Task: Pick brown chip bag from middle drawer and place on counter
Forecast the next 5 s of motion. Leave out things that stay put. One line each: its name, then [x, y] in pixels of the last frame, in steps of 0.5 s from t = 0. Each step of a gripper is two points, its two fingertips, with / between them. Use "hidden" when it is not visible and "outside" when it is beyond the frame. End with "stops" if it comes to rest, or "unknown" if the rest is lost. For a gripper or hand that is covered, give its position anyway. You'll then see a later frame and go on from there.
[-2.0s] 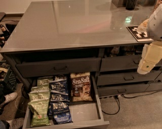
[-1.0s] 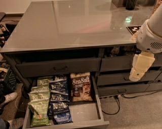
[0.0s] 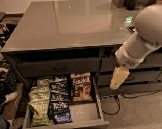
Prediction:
robot gripper: [113, 88]/[116, 54] [106, 90]/[112, 60] [101, 92]/[108, 64] [94, 93]/[103, 69] [90, 92]/[101, 71] [86, 94]/[96, 74] [82, 94]/[93, 76] [81, 92]/[92, 77] [79, 91]/[90, 77] [78, 91]/[89, 78] [76, 90]/[87, 78]

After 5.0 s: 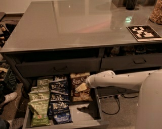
brown Sea Salt chip bag: [81, 87] [81, 87] [81, 87] [81, 87] [81, 87] [81, 87] [81, 87] [81, 87] [81, 87] [82, 87] [85, 88]
robot gripper: [76, 90]/[87, 78] [77, 90]/[87, 78] [77, 89]/[87, 78] [78, 88]/[87, 78] [78, 88]/[87, 77] [79, 88]/[86, 78] [82, 86]/[85, 80] [82, 85]/[85, 80] [83, 84]/[85, 81] [84, 84]/[86, 82] [86, 86]/[88, 84]

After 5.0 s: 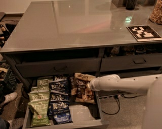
brown Sea Salt chip bag: [85, 88] [88, 90] [88, 89] [86, 84] [84, 82] [82, 75] [79, 69] [78, 66] [74, 56] [70, 45] [68, 33]
robot gripper: [86, 86]/[88, 84] [88, 89]/[90, 86] [88, 89]/[91, 87] [86, 85]/[89, 83] [85, 83]/[88, 81] [83, 77]/[86, 75] [80, 70]/[84, 68] [79, 67]/[82, 64] [75, 56]/[79, 53] [71, 43]/[75, 41] [69, 30]/[73, 27]

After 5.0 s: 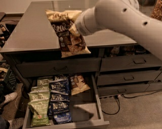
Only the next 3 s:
brown Sea Salt chip bag: [68, 33] [66, 26] [65, 21] [64, 18] [63, 18] [62, 19] [62, 20]
robot gripper: [69, 30]/[73, 27] [68, 21]/[71, 18] [66, 16]/[70, 13] [65, 12]/[68, 10] [64, 13]/[68, 11] [63, 16]/[67, 13] [63, 16]/[67, 14]

